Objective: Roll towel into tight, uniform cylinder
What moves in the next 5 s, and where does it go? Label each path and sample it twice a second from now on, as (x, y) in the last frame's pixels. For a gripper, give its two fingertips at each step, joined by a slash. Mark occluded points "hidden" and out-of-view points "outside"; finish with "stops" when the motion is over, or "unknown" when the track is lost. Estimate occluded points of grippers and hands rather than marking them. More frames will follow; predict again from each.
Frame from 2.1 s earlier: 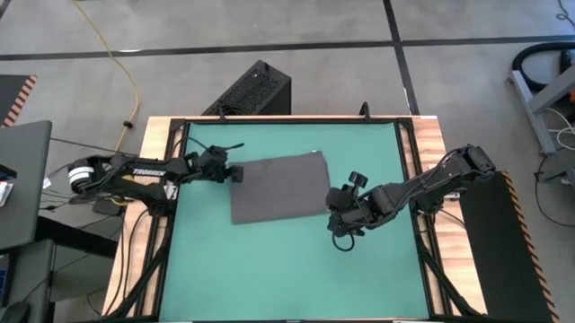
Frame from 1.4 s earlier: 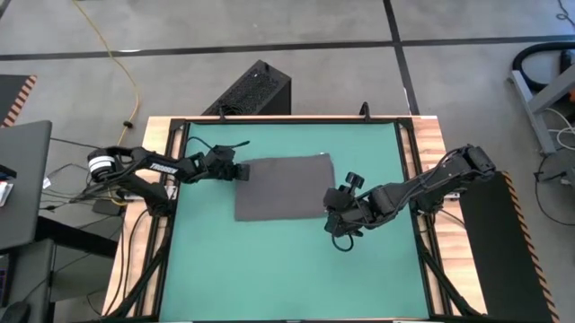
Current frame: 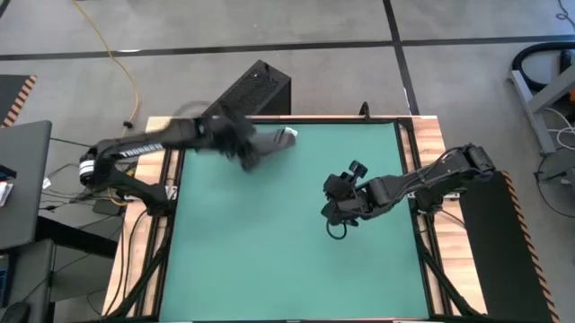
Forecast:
gray folded towel: (256, 146) (257, 173) (252, 152) (247, 136) (254, 175) (254, 196) (254, 196) (254, 196) (254, 196) (254, 196) (256, 203)
robot's left gripper: (255, 146)/(255, 146) (264, 188)/(264, 188) (243, 115)/(243, 115) (248, 109)/(248, 109) (266, 199)/(266, 199) (267, 236)/(268, 242) (259, 230)/(260, 243) (242, 223)/(245, 233) stops
robot's right gripper: (325, 185)/(331, 177) (325, 193)/(330, 184) (325, 187)/(330, 179) (325, 187)/(330, 178) (323, 196)/(328, 187) (321, 216)/(325, 206) (301, 247)/(300, 232) (274, 244)/(271, 231) (270, 243)/(268, 230) (270, 245)/(268, 233) (271, 240)/(270, 231)

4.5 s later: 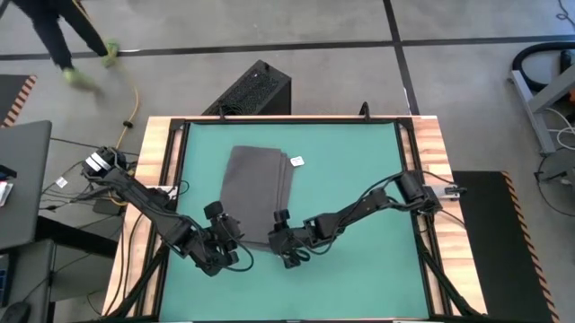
gray folded towel: (254, 196) (256, 203) (257, 209) (259, 216) (263, 228) (266, 239) (269, 249) stops
robot's left gripper: (242, 224)/(245, 234) (241, 224)/(245, 235) (242, 224)/(245, 234) (242, 224)/(245, 234) (242, 236)/(244, 246) (244, 252)/(245, 257) (245, 256)/(245, 259) (245, 257)/(245, 260) (249, 250)/(249, 254) (247, 252)/(247, 257) (247, 247)/(247, 258)
robot's right gripper: (270, 245)/(268, 233) (271, 240)/(270, 231) (268, 235)/(268, 235) (273, 254)/(273, 253) (280, 278)/(280, 277) (288, 296)/(288, 295) (292, 304)/(290, 299) (291, 286)/(288, 272) (297, 229)/(299, 217) (295, 214)/(303, 205) (294, 206)/(302, 198)

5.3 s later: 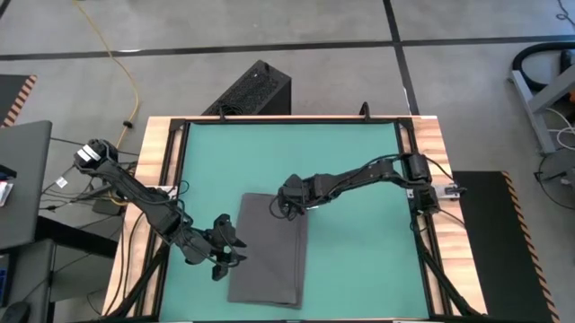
gray folded towel: (269, 249) (269, 249) (269, 248) (269, 247) (270, 246) (270, 246) (270, 246) (270, 246) (276, 247) (285, 249) (293, 252)
robot's left gripper: (247, 247)/(247, 258) (247, 247)/(247, 258) (246, 246)/(246, 256) (246, 245)/(246, 256) (246, 245)/(246, 255) (246, 244)/(246, 255) (246, 245)/(246, 255) (246, 244)/(246, 255) (246, 244)/(246, 255) (250, 251)/(250, 262) (254, 264)/(254, 274)
robot's right gripper: (292, 202)/(300, 194) (292, 206)/(299, 199) (294, 202)/(295, 201) (287, 198)/(289, 196) (288, 198)/(290, 196) (288, 200)/(290, 197) (288, 201)/(291, 195) (293, 199)/(293, 198) (301, 202)/(302, 201) (320, 213)/(321, 213) (334, 216)/(334, 216)

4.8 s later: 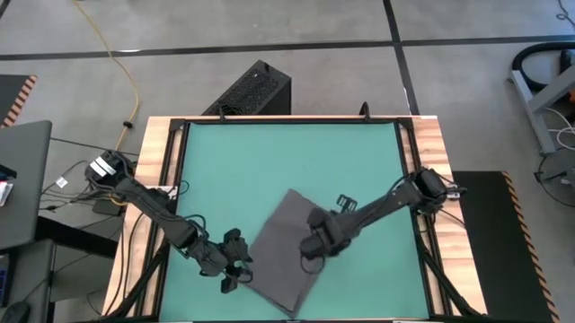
robot's right gripper: (332, 219)/(333, 219) (342, 225)/(343, 224) (345, 239)/(349, 232) (334, 249)/(336, 240) (306, 300)/(303, 290) (303, 307)/(298, 295) (300, 312)/(295, 298) (296, 313)/(292, 300) (294, 310)/(289, 297) (290, 305)/(289, 303) (296, 316)/(295, 315)

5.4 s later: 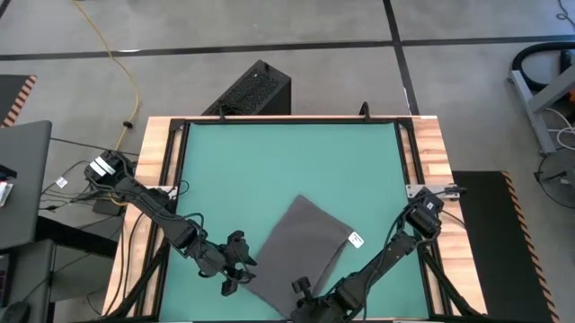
gray folded towel: (296, 257) (296, 257) (296, 257) (298, 252) (299, 243) (298, 236) (297, 229) stops
robot's left gripper: (258, 266)/(256, 276) (260, 267)/(259, 278) (261, 268)/(259, 278) (260, 268)/(258, 279) (263, 259)/(262, 271) (270, 247)/(268, 258) (266, 259)/(261, 271) (266, 256)/(262, 269) (266, 254)/(262, 267) (251, 246)/(244, 255) (255, 259)/(249, 262)
robot's right gripper: (297, 320)/(295, 316) outside/(301, 313) (311, 270)/(311, 268) (304, 239)/(304, 239) (301, 216)/(301, 216) (305, 243)/(305, 240) (307, 290)/(303, 273) (303, 290)/(299, 273) (301, 271)/(301, 269) (306, 283)/(306, 282) (307, 282)/(307, 281)

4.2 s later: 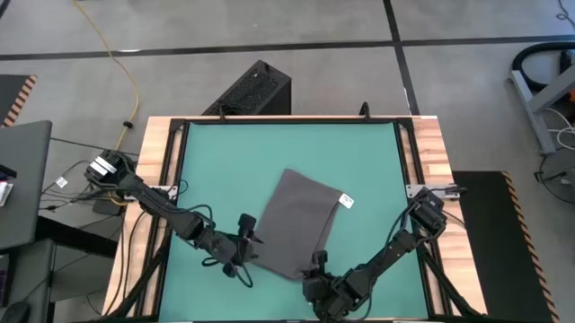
gray folded towel: (296, 224) (297, 227) (298, 229) (299, 231) (302, 237) (305, 242) (308, 246) stops
robot's left gripper: (264, 245)/(260, 257) (246, 259)/(237, 264) (255, 261)/(249, 264) (261, 262)/(254, 266) (259, 269)/(258, 269) (263, 282)/(262, 282) (271, 272)/(271, 272) (272, 271)/(272, 271) (273, 267)/(273, 267) (272, 266)/(272, 266) (271, 272)/(271, 275)
robot's right gripper: (302, 275)/(302, 274) (307, 282)/(307, 281) (307, 282)/(307, 281) (307, 283)/(307, 281) (307, 289)/(307, 288) (315, 292)/(315, 291) (321, 292)/(321, 291) (328, 287)/(328, 286) (331, 284)/(332, 284) (337, 282)/(337, 281) (337, 285)/(337, 284)

